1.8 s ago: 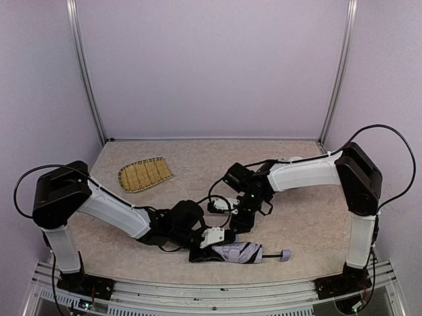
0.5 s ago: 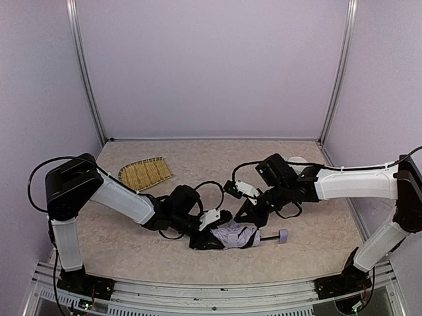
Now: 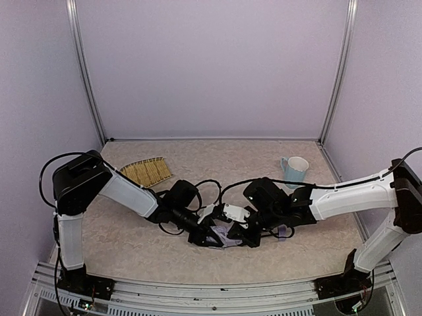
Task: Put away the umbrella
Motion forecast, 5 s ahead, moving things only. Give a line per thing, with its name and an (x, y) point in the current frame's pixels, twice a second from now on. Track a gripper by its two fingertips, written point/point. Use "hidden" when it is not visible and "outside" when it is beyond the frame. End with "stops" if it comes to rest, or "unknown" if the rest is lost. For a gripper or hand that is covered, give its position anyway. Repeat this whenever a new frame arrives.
robot's right gripper: (228, 238)/(228, 238) (227, 237)/(228, 235) (229, 245)/(231, 237) (236, 263)/(238, 255) (247, 194)/(254, 190) (238, 209)/(248, 207) (234, 213)/(242, 205) (236, 214)/(236, 212) (233, 206)/(233, 206) (237, 223)/(237, 223) (233, 238)/(233, 238)

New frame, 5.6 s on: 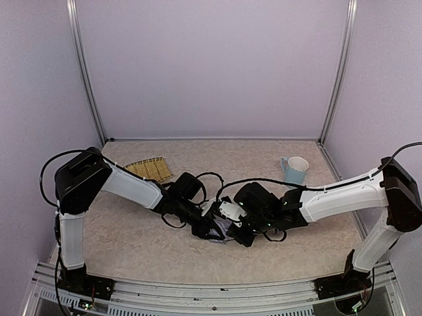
lavender folding umbrella: (240, 229) (240, 228) (240, 228) (240, 228) (238, 227) (235, 226) (233, 225) (233, 225) (225, 215) (206, 149) (205, 130)
robot's left gripper: (220, 233)/(221, 238) (220, 233)/(222, 238) (220, 232)/(222, 237) (221, 232)/(222, 237) (222, 231)/(224, 236) (211, 225)/(217, 248) (190, 198)/(202, 225) (177, 197)/(191, 221) (174, 196)/(188, 219) (122, 152)/(145, 164) (121, 154)/(144, 163)
robot's right gripper: (228, 237)/(230, 233) (231, 247)/(234, 242) (235, 252)/(237, 247) (232, 226)/(235, 221) (246, 242)/(248, 238) (239, 221)/(249, 200) (229, 205)/(230, 176) (229, 237)/(224, 219) (226, 232)/(224, 225) (181, 147)/(184, 140) (192, 140)/(197, 133)

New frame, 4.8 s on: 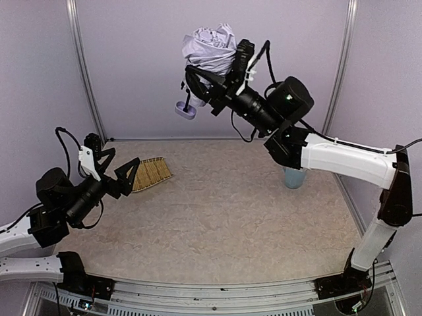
lavender folding umbrella: (206, 66) (204, 205) (197, 176) (206, 174) (208, 201) (208, 218) (208, 218) (213, 217) (219, 215) stops
robot's left gripper: (115, 150)/(138, 159) (131, 161)/(154, 172) (144, 168)/(166, 181) (149, 170)/(170, 186) (155, 178)/(175, 193) (158, 181)/(177, 197) (175, 198)/(191, 212) (184, 200)/(199, 213) (196, 188)/(211, 202) (185, 200)/(200, 213) (179, 203)/(194, 215)
robot's right gripper: (188, 69)/(195, 62) (202, 221)/(206, 216) (186, 171)/(190, 164) (199, 185)/(203, 184) (211, 230)/(218, 232) (215, 221)/(233, 222) (216, 211)/(233, 208) (219, 204)/(237, 200) (265, 174)/(286, 173) (266, 193)/(283, 191) (244, 212)/(260, 207)

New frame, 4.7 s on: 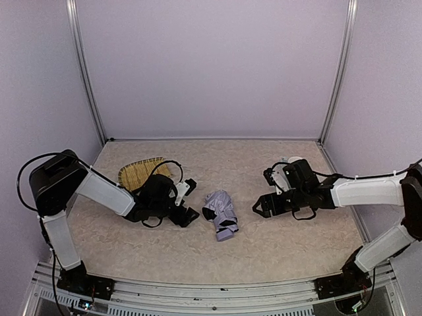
lavender folding umbrella: (221, 215) (221, 215) (221, 215) (221, 215) (221, 215) (217, 213) (212, 210) (212, 206) (213, 206) (221, 202) (222, 202)
robot's left gripper: (183, 203)/(198, 215) (168, 192)/(184, 204) (99, 164)/(122, 162) (83, 179)/(106, 173) (138, 169)/(159, 174) (194, 201)/(211, 213) (192, 206)/(207, 215) (185, 206)/(200, 212) (169, 202)/(187, 207) (195, 181)/(211, 187) (140, 159)/(162, 164)
robot's right gripper: (253, 209)/(270, 204) (250, 198)/(269, 192) (324, 153)/(348, 156) (330, 168)/(352, 174) (256, 178)/(266, 174) (234, 216)/(239, 214) (211, 208)/(215, 206) (205, 210)/(209, 207) (230, 180)/(238, 177) (312, 159)/(322, 160) (323, 166)/(345, 170)

